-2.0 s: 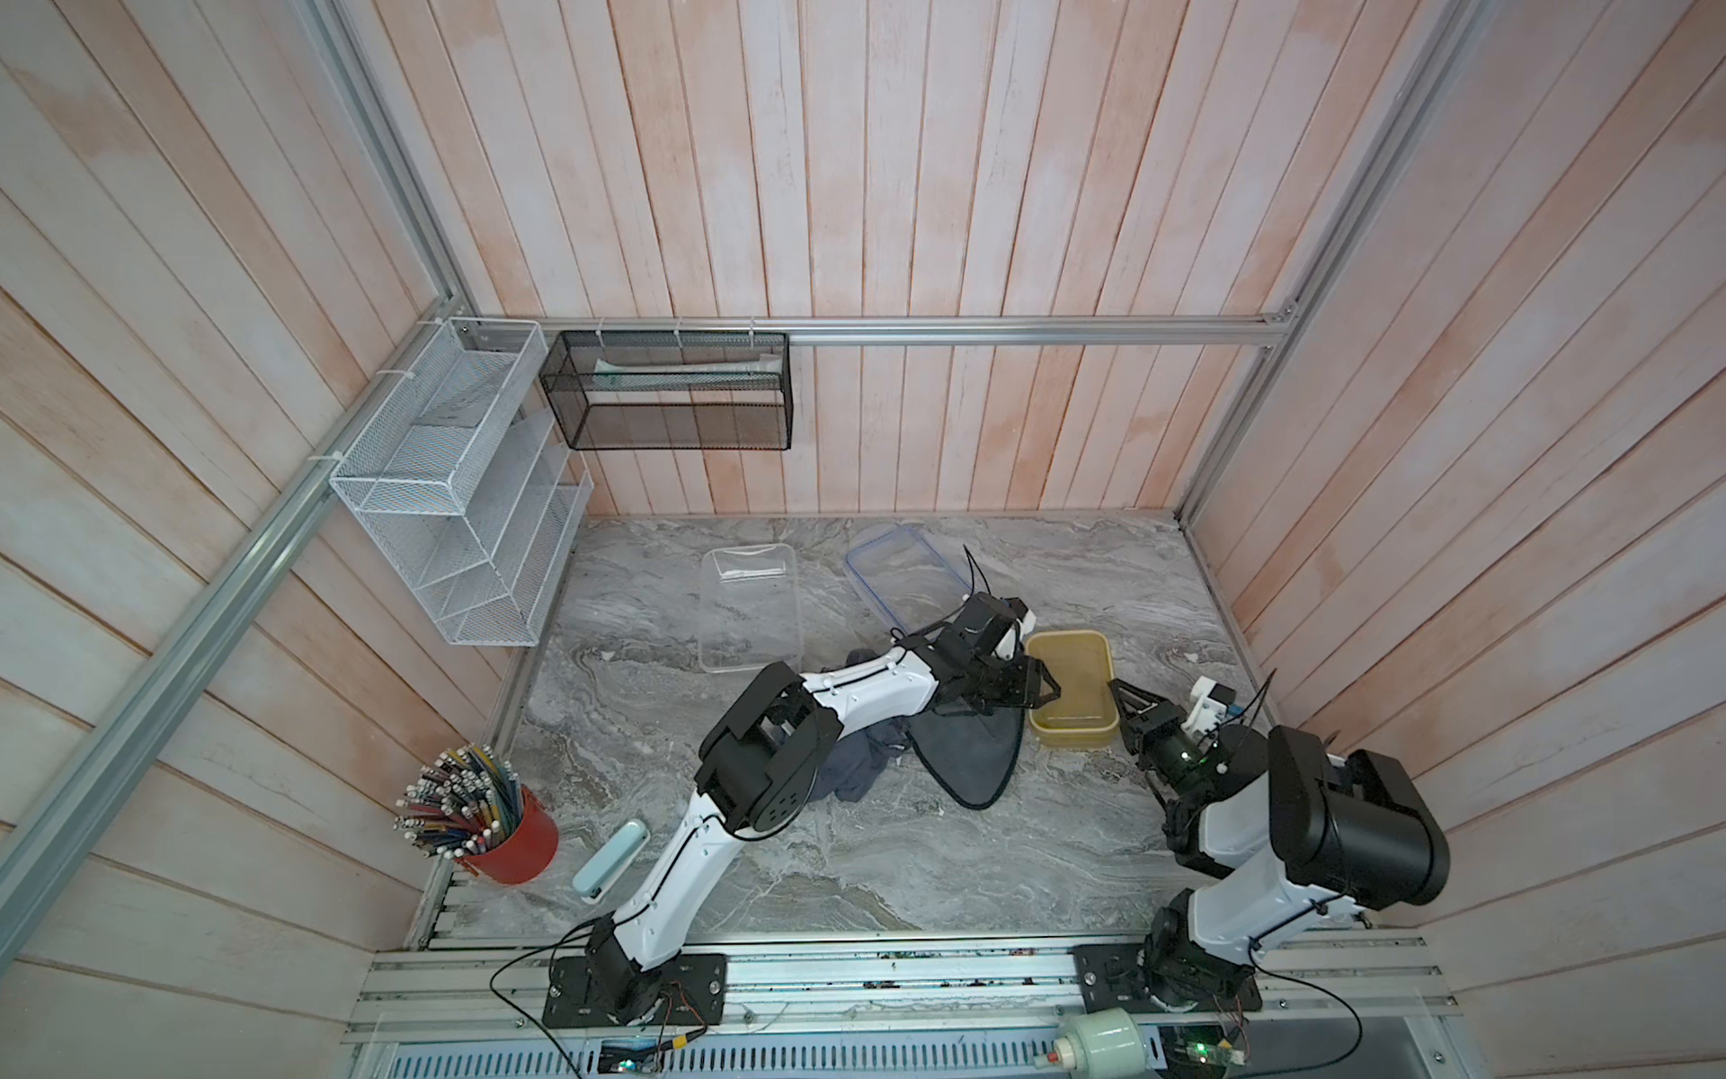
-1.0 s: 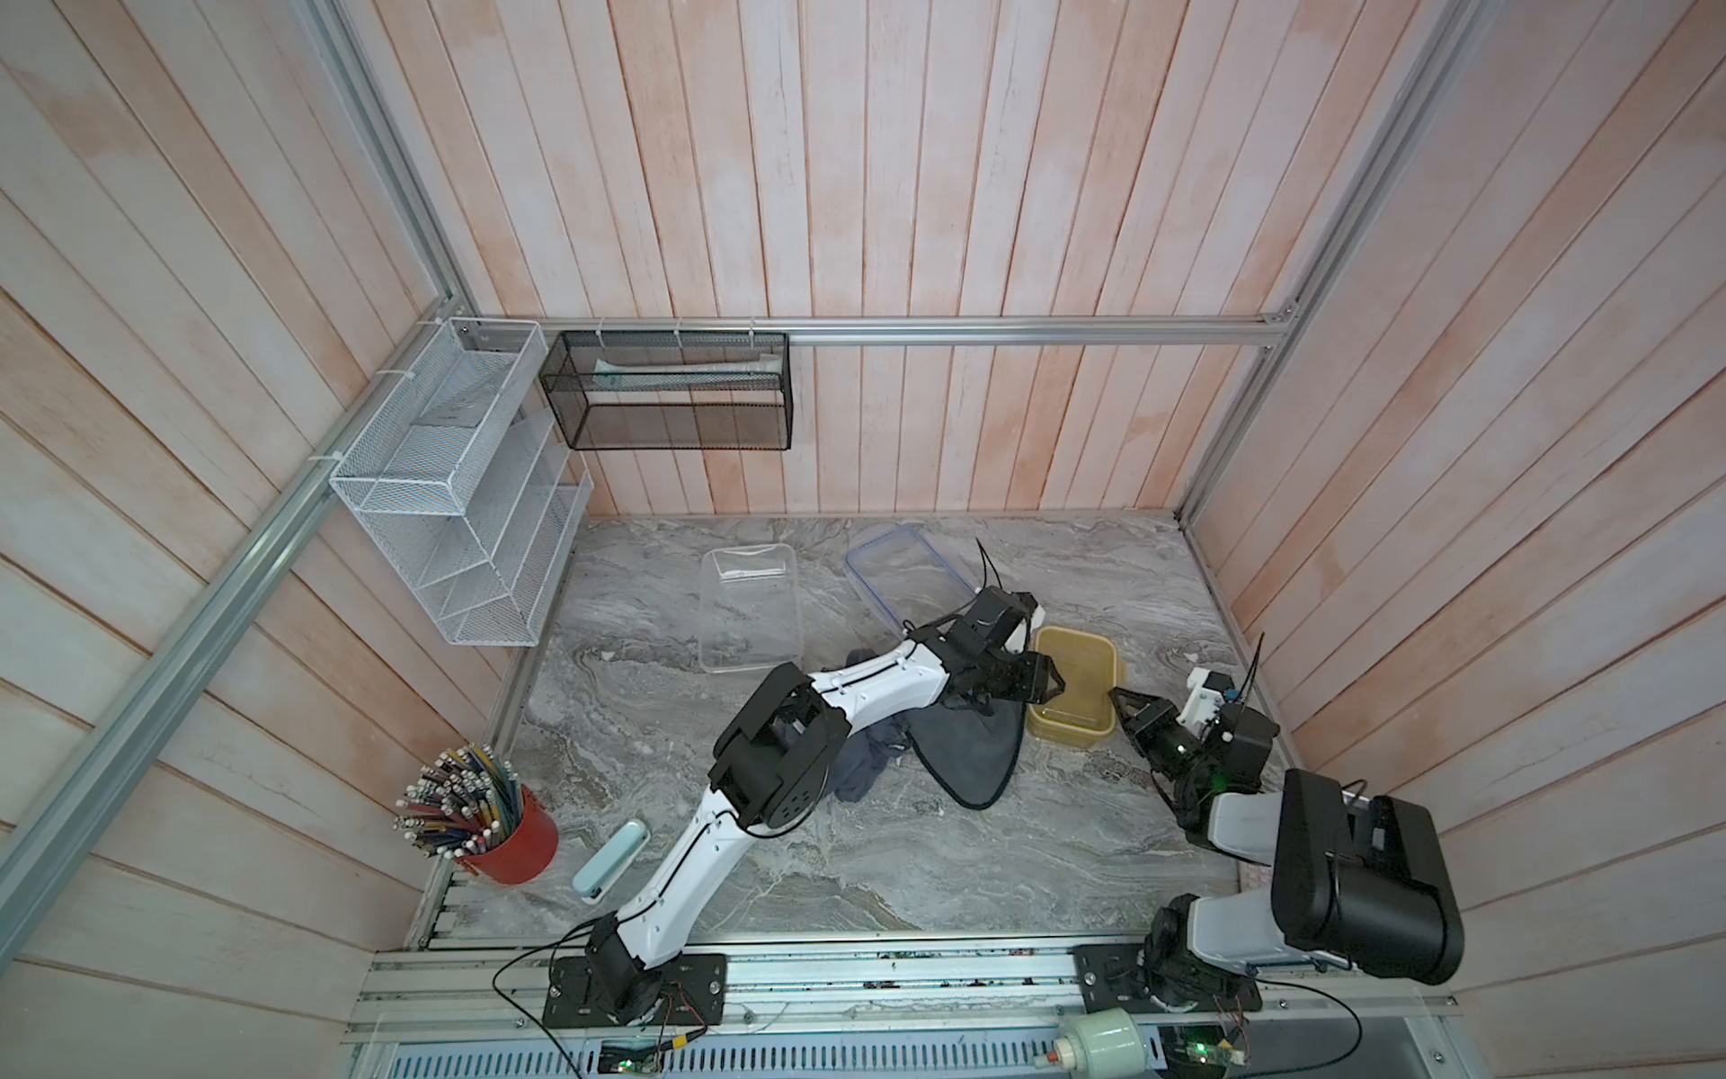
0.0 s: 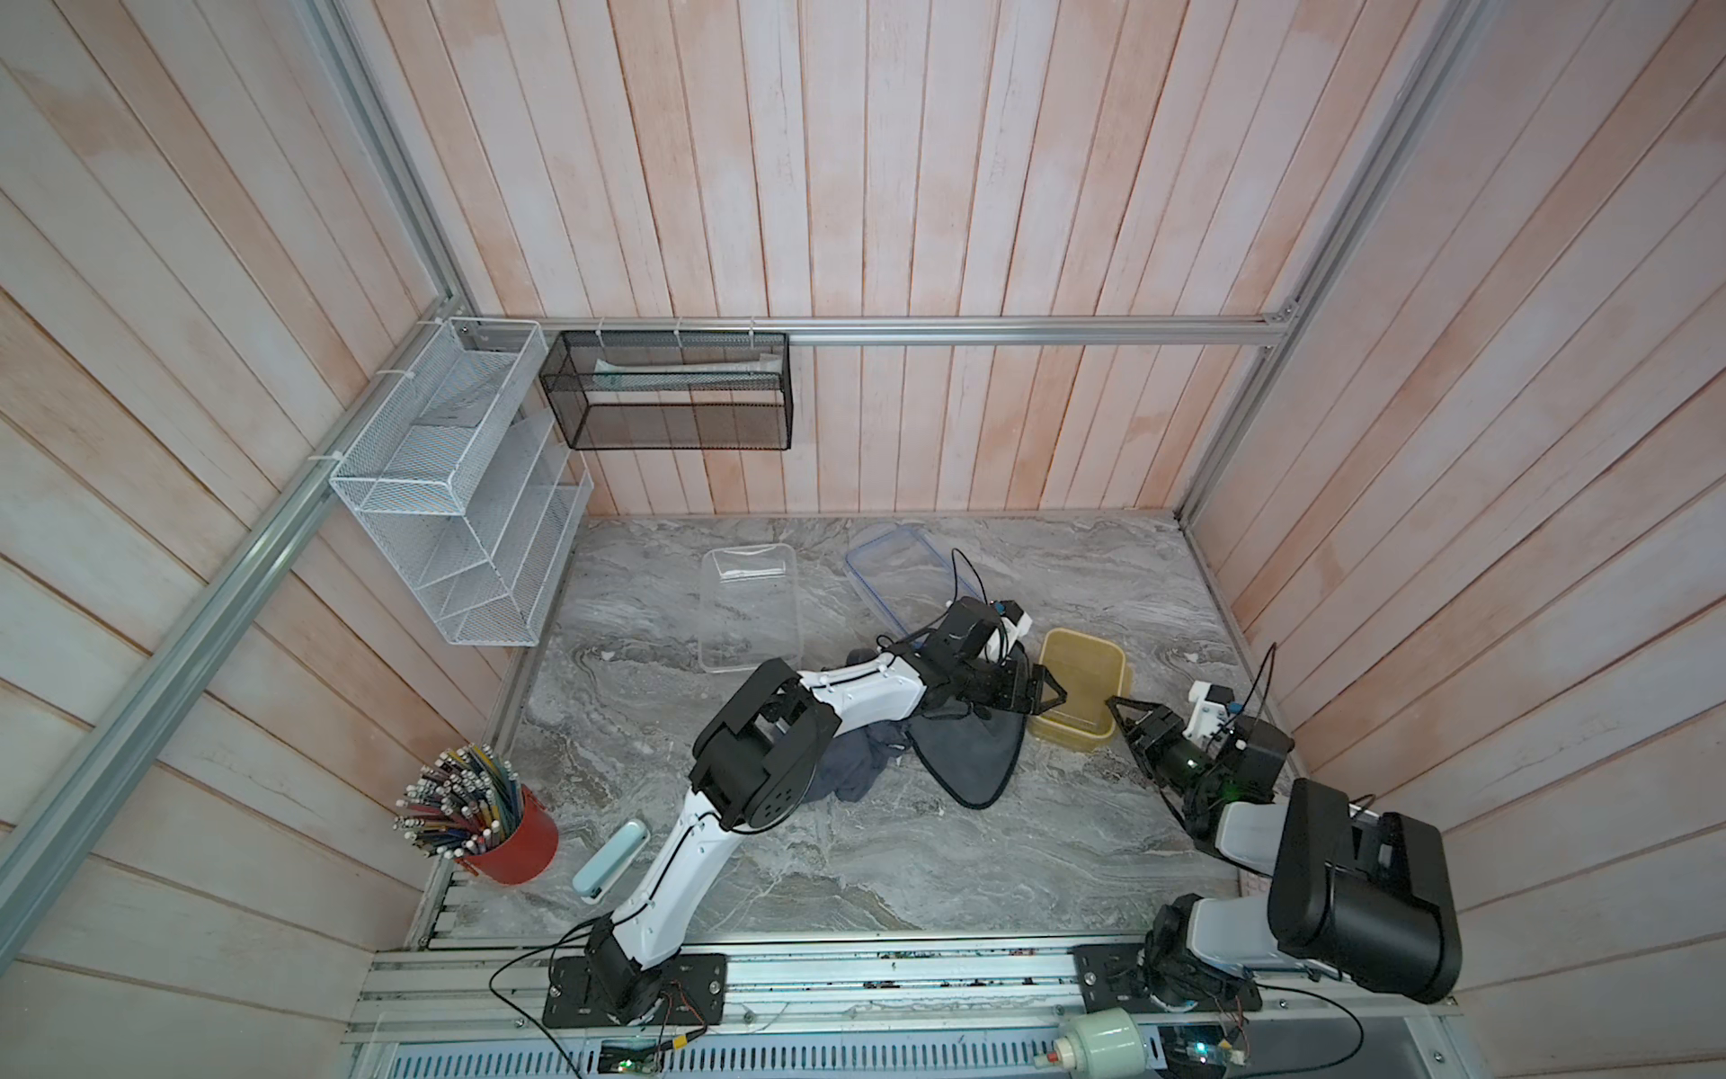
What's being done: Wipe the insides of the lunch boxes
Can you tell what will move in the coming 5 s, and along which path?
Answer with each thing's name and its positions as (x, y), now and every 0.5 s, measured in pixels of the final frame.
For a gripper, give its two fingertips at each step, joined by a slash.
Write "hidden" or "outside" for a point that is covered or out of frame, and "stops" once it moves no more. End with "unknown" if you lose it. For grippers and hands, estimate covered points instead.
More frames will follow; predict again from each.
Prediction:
robot's left gripper: (1019, 691)/(1065, 697) (1035, 669)/(1081, 677) (1036, 684)/(1083, 694) (1038, 677)/(1085, 694) (1040, 668)/(1089, 701) (1047, 680)/(1098, 722) (1030, 677)/(1082, 718) (1010, 683)/(1063, 723) (906, 633)/(971, 653) (772, 629)/(837, 618) (762, 633)/(827, 621)
robot's right gripper: (1112, 700)/(1121, 721) (1112, 696)/(1121, 715) (1116, 686)/(1124, 704) (1122, 674)/(1129, 691) (1126, 664)/(1132, 682) (1127, 663)/(1133, 681) (1128, 662)/(1133, 681) (1131, 655)/(1138, 674) (1053, 631)/(1081, 641) (944, 689)/(979, 679) (952, 701)/(956, 699)

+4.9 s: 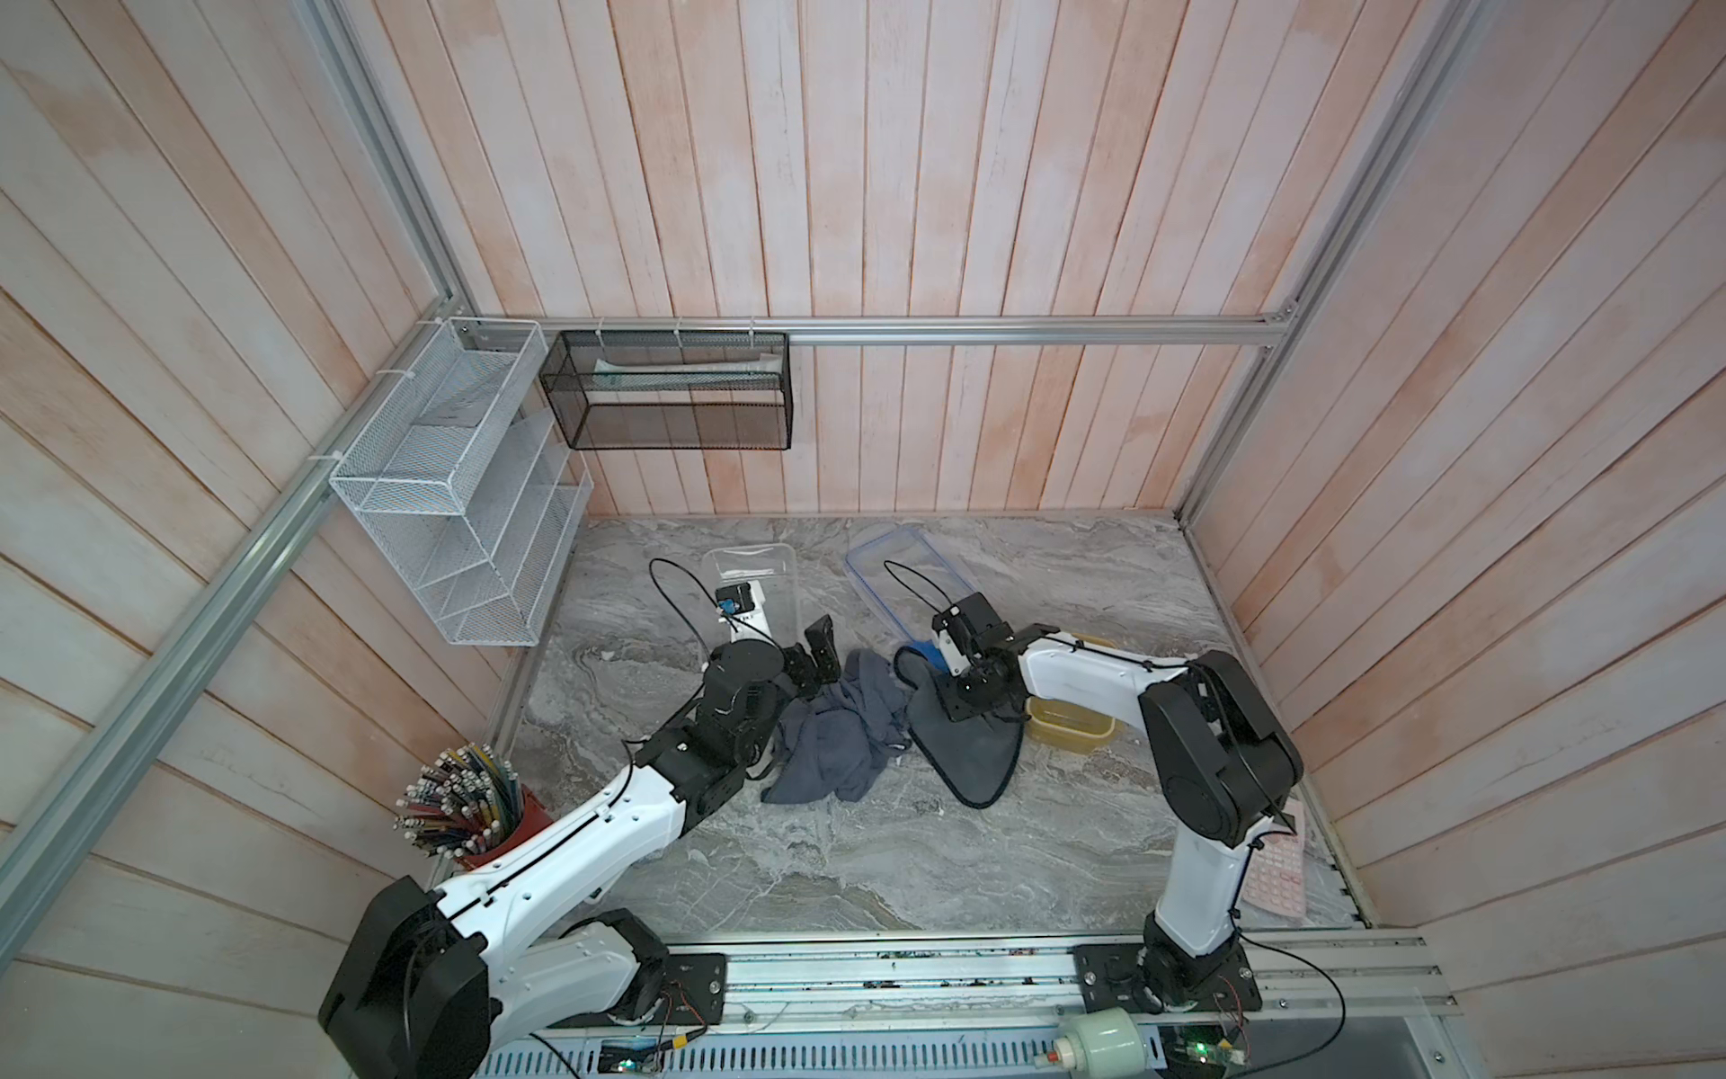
yellow lunch box: (1073, 691) (1073, 691) (1073, 691) (1073, 691) (1059, 688) (1034, 685) (1015, 686) (1004, 689) stops
yellow lunch box lid: (1073, 685) (1073, 685) (1073, 685) (1073, 685) (1059, 681) (1034, 675) (1015, 676) (1005, 680) stops
grey and blue cloth: (963, 723) (1006, 646) (1131, 651) (1170, 730) (1133, 750) (1097, 736) (1074, 732) (1068, 733) (1071, 731) (1081, 735) (1084, 736)
robot's left gripper: (762, 633)/(827, 620) (770, 637)/(836, 627) (878, 607)/(942, 612) (984, 619)/(1038, 629) (1009, 664)/(1053, 670) (997, 666)/(1039, 673) (983, 669)/(1030, 683) (958, 678)/(1011, 701) (948, 665)/(1003, 691) stops
robot's right gripper: (945, 706)/(965, 699) (981, 622)/(984, 621) (1183, 629)/(1186, 630) (1175, 714)/(1178, 715) (1118, 709)/(1120, 711) (1070, 696)/(1072, 698) (1060, 690)/(1062, 691) (1057, 696)/(1059, 697) (1064, 702)/(1072, 706) (1070, 680)/(1110, 702) (1101, 686)/(1147, 709)

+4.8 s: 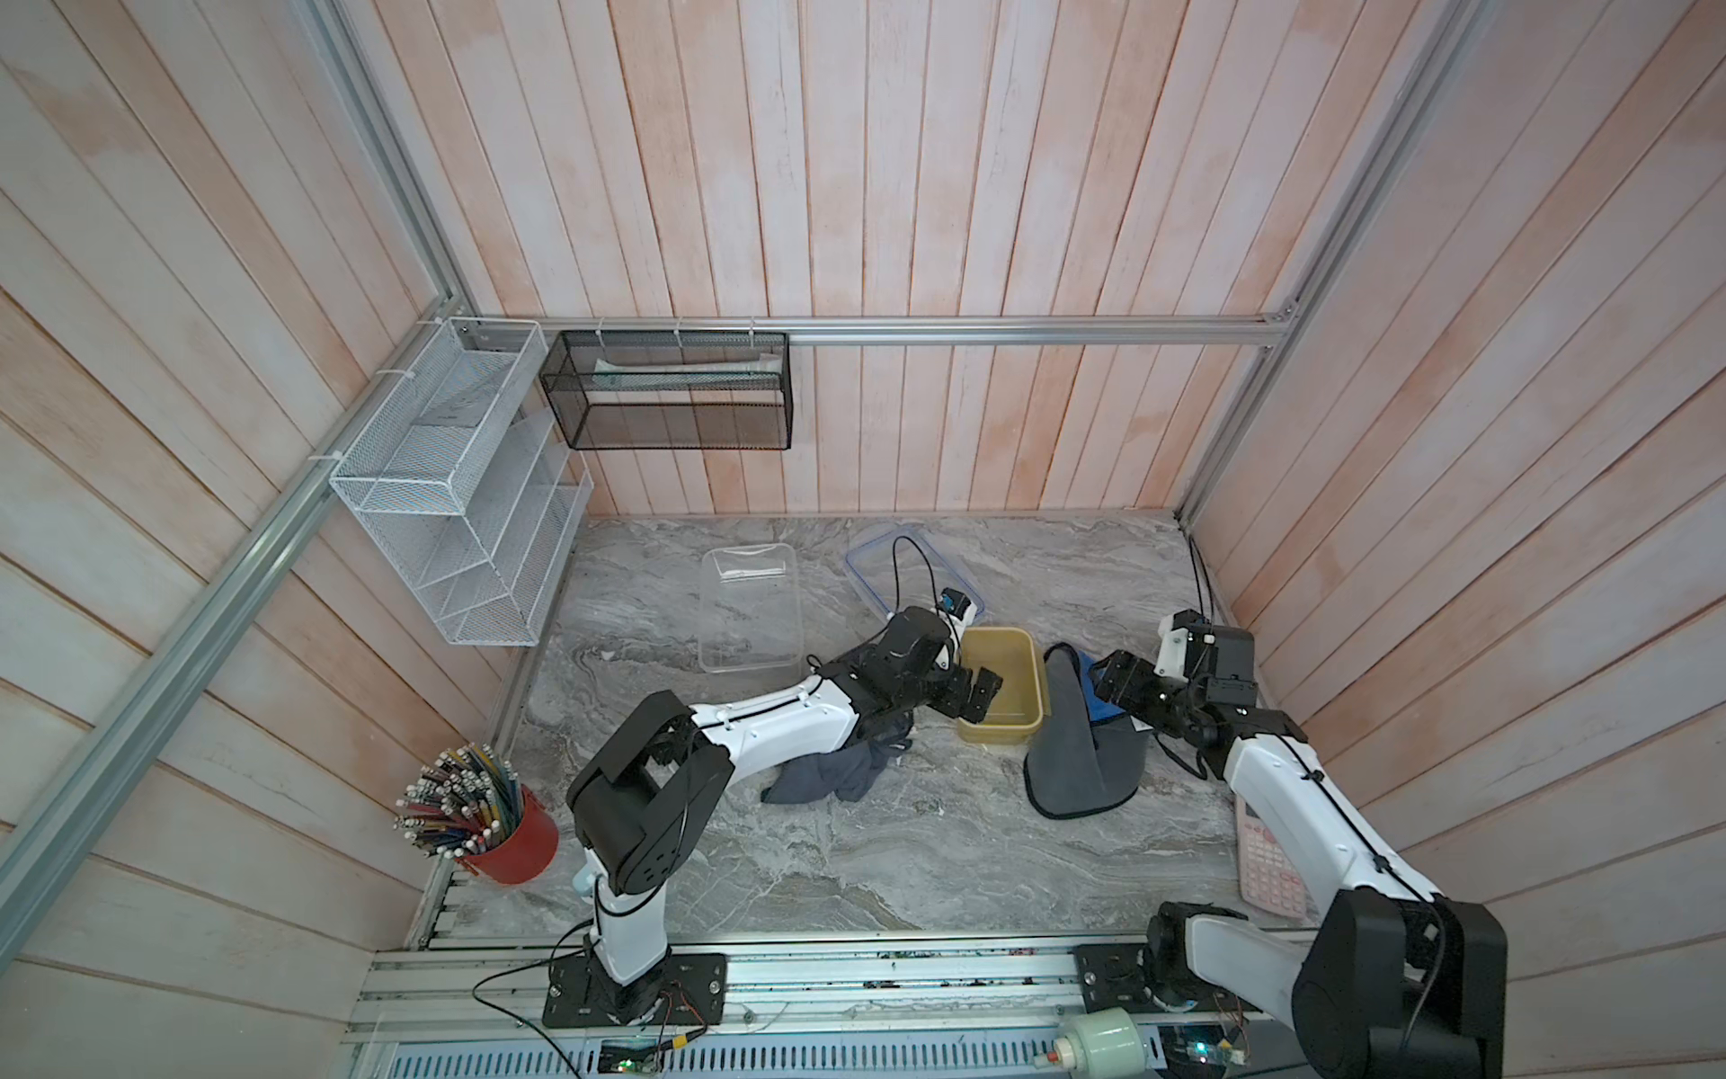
yellow lunch box: (998, 688) (998, 688) (995, 688) (995, 687) (992, 685) (988, 683) (981, 681) (975, 677) (972, 673) (957, 674) (957, 676)
yellow lunch box lid: (1001, 677) (1000, 677) (995, 677) (995, 675) (991, 669) (986, 667) (978, 666) (967, 665) (956, 662) (920, 661) (912, 669)
robot's left gripper: (942, 657)/(999, 683) (942, 658)/(999, 684) (942, 660)/(997, 680) (944, 665)/(998, 685) (945, 669)/(1000, 694) (980, 697)/(1035, 745) (968, 676)/(1015, 710) (975, 675)/(996, 690) (970, 663)/(983, 671) (928, 642)/(934, 644) (897, 635)/(928, 643)
robot's right gripper: (1093, 669)/(1138, 694) (1065, 661)/(1102, 681) (1027, 659)/(1054, 678) (1017, 665)/(1040, 683) (1017, 653)/(1034, 669) (1016, 648)/(1028, 665) (1015, 644)/(1027, 661) (1033, 654)/(1051, 675) (1062, 670)/(1090, 695) (1085, 688)/(1124, 719) (1074, 671)/(1116, 700)

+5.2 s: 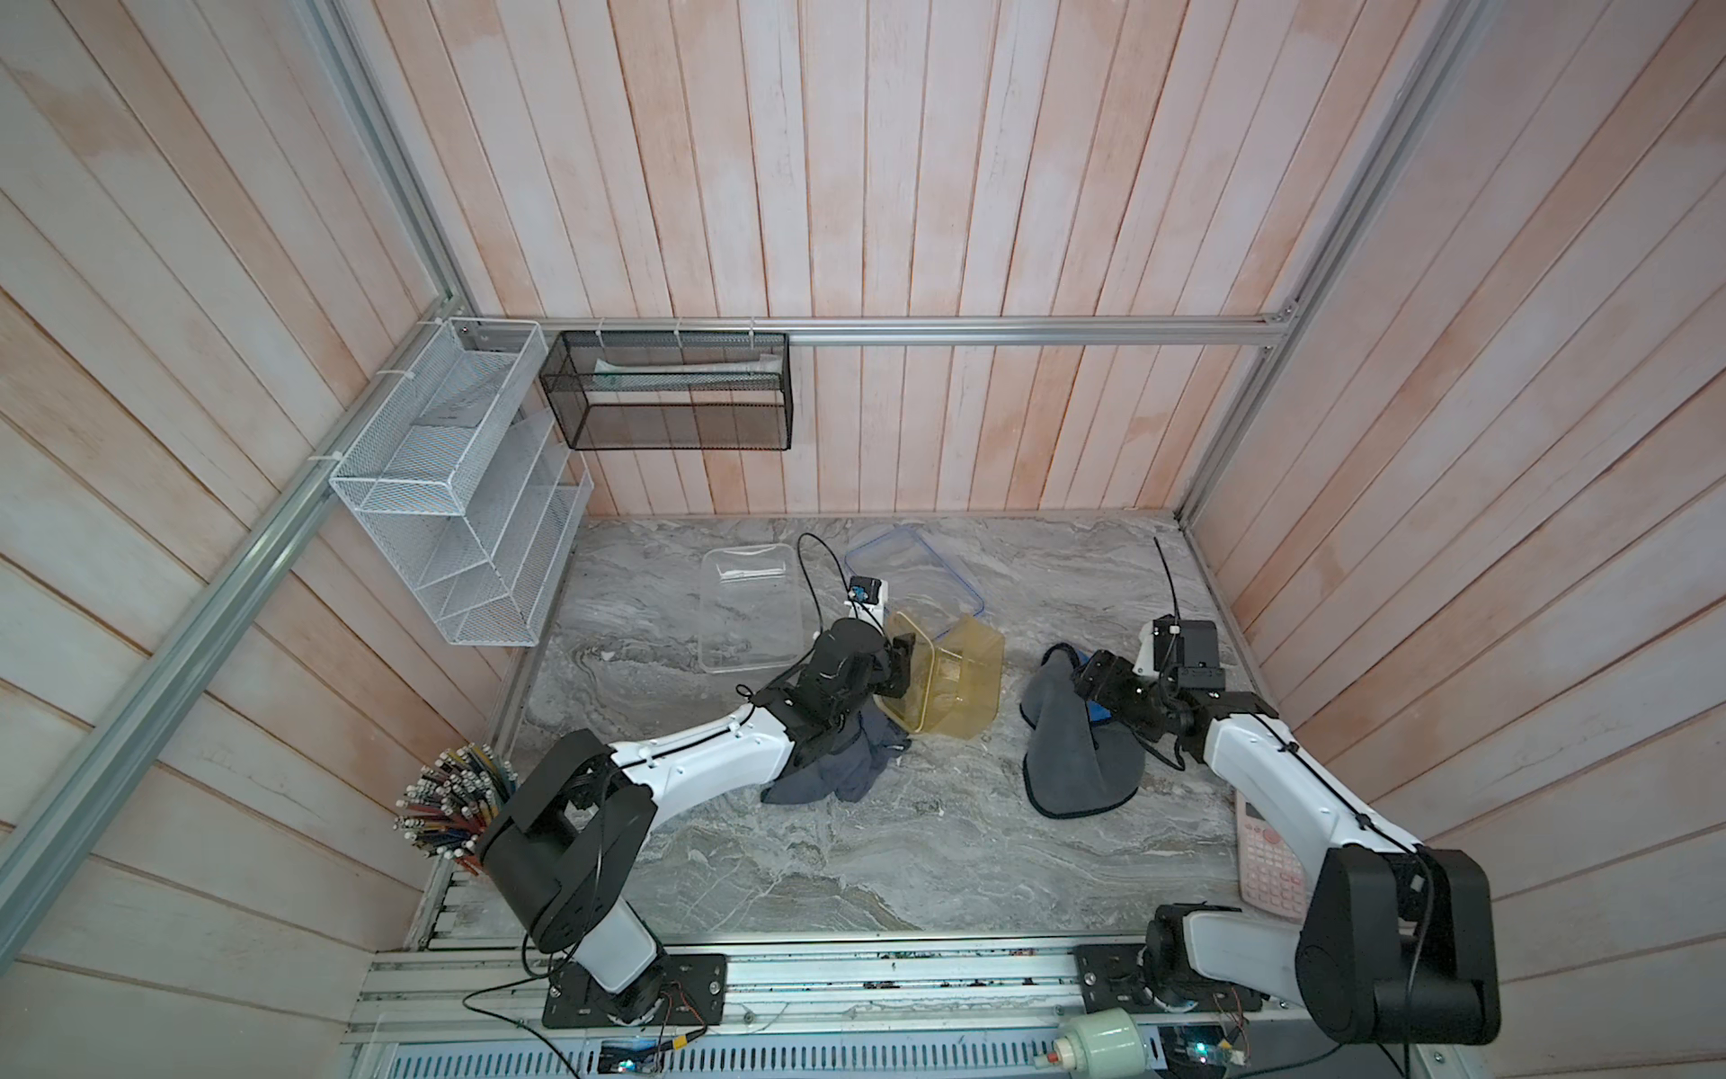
yellow lunch box: (957, 677) (971, 679) (978, 680) (981, 680) (984, 680) (984, 682) (984, 685) (968, 680) (972, 692) (973, 707) (970, 712)
grey and blue cloth: (1082, 736) (1082, 736) (1082, 736) (1082, 736) (1082, 736) (1082, 736) (1082, 736) (1079, 736) (1074, 696) (1071, 634) (995, 682)
robot's left gripper: (879, 632)/(913, 638) (885, 648)/(912, 652) (884, 649)/(908, 652) (881, 640)/(907, 642) (888, 647)/(909, 650) (908, 638)/(910, 638) (906, 629)/(907, 629) (895, 605)/(896, 605) (904, 613)/(904, 613) stops
robot's right gripper: (1077, 674)/(1121, 703) (1101, 681)/(1146, 712) (1104, 689)/(1150, 721) (1102, 690)/(1148, 721) (1101, 695)/(1147, 725) (1101, 705)/(1150, 737) (1090, 701)/(1138, 732) (1069, 714)/(1121, 744) (1086, 711)/(1098, 718) (1099, 624)/(1103, 625) (1001, 679)/(1005, 679)

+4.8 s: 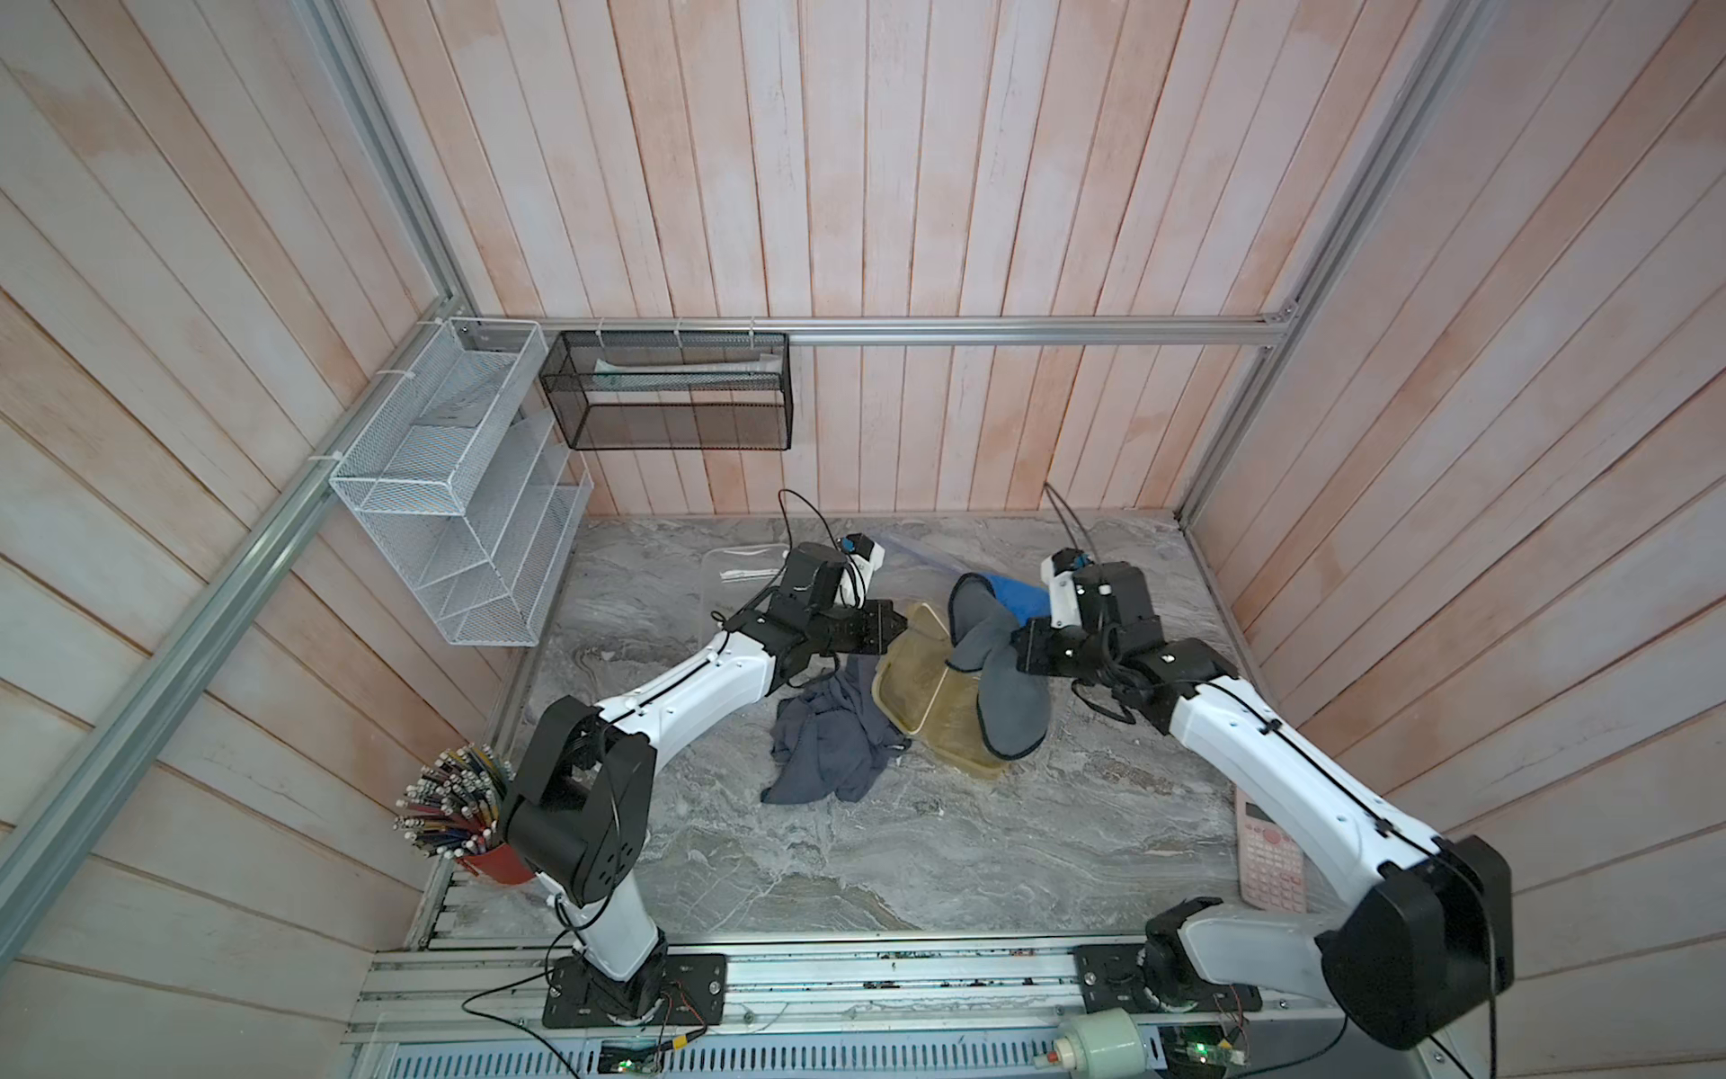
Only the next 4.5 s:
yellow lunch box: (971, 712) (968, 712) (968, 709) (966, 709) (966, 708) (961, 704) (956, 696) (957, 693) (960, 689) (958, 679)
grey and blue cloth: (1003, 661) (982, 715) (979, 718) (976, 718) (978, 718) (972, 718) (965, 714) (968, 712) (977, 692) (964, 679)
robot's left gripper: (905, 624)/(906, 624) (906, 620)/(906, 620) (911, 617)/(915, 617) (879, 628)/(920, 632) (884, 684)/(914, 685) (903, 676)/(910, 676) stops
robot's right gripper: (1017, 636)/(1021, 636) (985, 710)/(989, 710) (967, 725)/(970, 724) (960, 721)/(963, 721) (961, 719)/(964, 720) (952, 723)/(955, 723) (937, 720)/(940, 721) (960, 724)/(964, 724) (980, 683)/(984, 682) (947, 665)/(950, 666)

